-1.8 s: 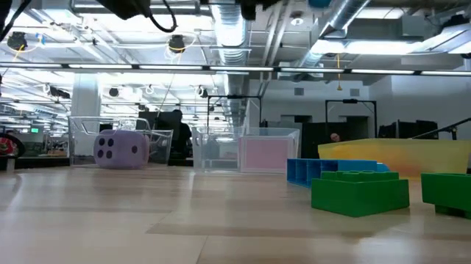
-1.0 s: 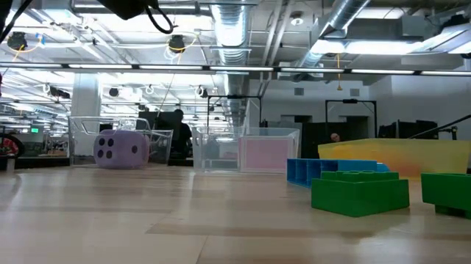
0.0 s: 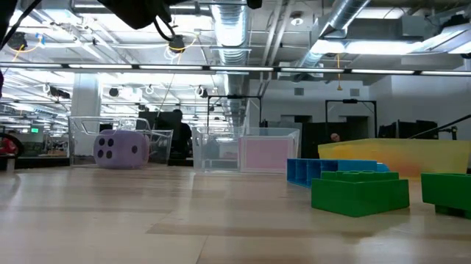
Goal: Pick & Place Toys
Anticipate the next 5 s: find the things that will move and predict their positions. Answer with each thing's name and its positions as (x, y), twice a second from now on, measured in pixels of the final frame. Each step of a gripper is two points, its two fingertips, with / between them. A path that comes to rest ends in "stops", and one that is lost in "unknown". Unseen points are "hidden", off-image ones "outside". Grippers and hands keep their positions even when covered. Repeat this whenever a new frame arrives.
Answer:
small blue block: hidden hidden hidden hidden hidden hidden (413, 114) (407, 118) (397, 125) (389, 131) hidden
robot's left gripper: outside outside outside (307, 3)/outside (261, 23)/(269, 7) (256, 28)/(263, 12) stops
robot's right gripper: outside outside outside outside (353, 0)/(356, 10) (383, 78)/(391, 80) (407, 101)/(418, 102) (404, 107)/(416, 106) (393, 113)/(405, 110) (384, 124)/(395, 120) (384, 130)/(397, 124)

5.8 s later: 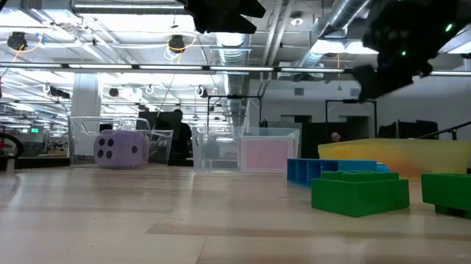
long blue block: (336, 174) (336, 174) (336, 174) (336, 174) (336, 174) (336, 174) (336, 174) (336, 174) (336, 174) (339, 174) (361, 176)
robot's left gripper: (255, 30)/(263, 14) (255, 30)/(263, 14) (255, 30)/(263, 14) (256, 31)/(259, 12) (254, 31)/(257, 15) (233, 50)/(245, 51) (203, 42)/(215, 42) (181, 45)/(194, 42) (182, 41)/(195, 36) stops
robot's right gripper: (361, 103)/(374, 98) (348, 48)/(346, 59) (381, 14)/(362, 31) (394, 16)/(372, 37) (332, 59)/(333, 77) (319, 38)/(337, 60) (311, 82)/(335, 95) (307, 113)/(333, 125) (308, 136)/(331, 142) (287, 129)/(311, 135) (310, 159)/(336, 157)

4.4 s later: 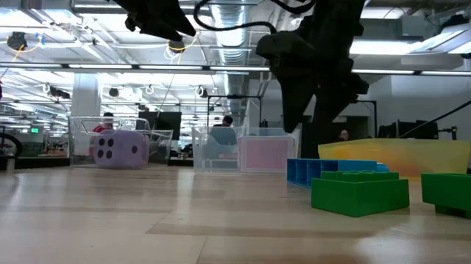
long blue block: (336, 174) (358, 176) (376, 178) (380, 179) (380, 179) (382, 174) (379, 178) (372, 170) (363, 99) (400, 61) (416, 103)
robot's right gripper: (292, 132)/(316, 136) (303, 155)/(330, 155) (325, 159)/(353, 157) (345, 128)/(377, 126) (336, 142)/(375, 144) (346, 159)/(385, 159) (361, 199)/(399, 191) (344, 179)/(379, 174) (337, 107)/(367, 111) (378, 66)/(402, 66) (403, 109)/(426, 100)

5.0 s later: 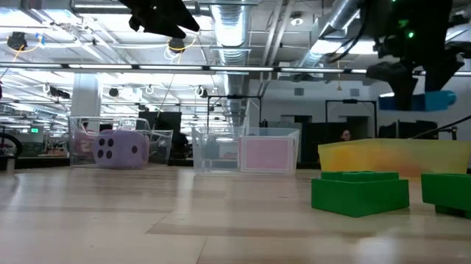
long blue block: (417, 101) (415, 126) (416, 134) (414, 133) (408, 143) (409, 148) (411, 151) (414, 153) stops
robot's left gripper: (186, 38)/(199, 31) (187, 37)/(199, 30) (187, 37)/(199, 30) (187, 37)/(199, 30) (187, 37)/(199, 30) (187, 37)/(199, 29) (187, 37)/(199, 29) (194, 37)/(203, 25) (201, 18)/outside outside outside
robot's right gripper: (402, 107)/(426, 99) (407, 131)/(426, 117) (409, 146)/(427, 130) (406, 143)/(424, 128) (405, 136)/(427, 121) (400, 135)/(427, 118) (376, 107)/(404, 101) (365, 67)/(383, 79) (381, 12)/(372, 38) (378, 1)/(365, 24) outside/(352, 13)

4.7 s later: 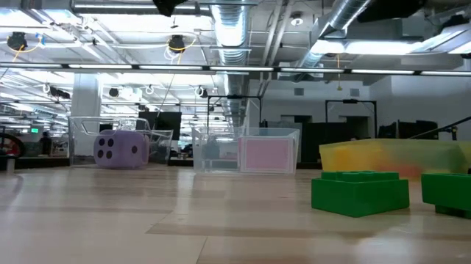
green block: (360, 193) (360, 193) (360, 193) (360, 193) (344, 189) (347, 188) hidden hidden hidden hidden hidden
robot's left gripper: outside outside (362, 97)/(401, 66) (356, 150)/(396, 131) (322, 190)/(352, 198) (328, 191)/(344, 196) (351, 66)/(363, 48) outside outside outside outside
robot's right gripper: outside/(359, 20) outside/(351, 8) outside outside outside outside outside outside outside outside outside

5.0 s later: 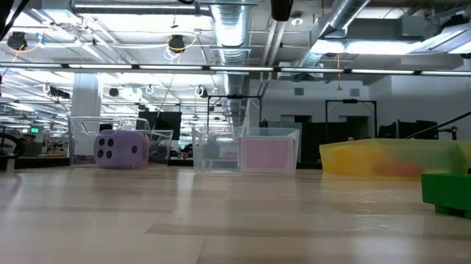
green block: hidden hidden hidden (347, 9) (361, 48) (373, 93) (380, 124) (380, 124) (380, 124) (378, 131) (377, 155)
robot's left gripper: outside outside outside (338, 27)/outside (338, 18)/outside outside outside outside stops
robot's right gripper: outside outside outside outside (348, 49)/(351, 50) (372, 102)/(377, 102) (375, 125)/(379, 125) (375, 125)/(379, 125) (375, 125)/(379, 125) (373, 124)/(378, 124) (370, 124)/(380, 123)

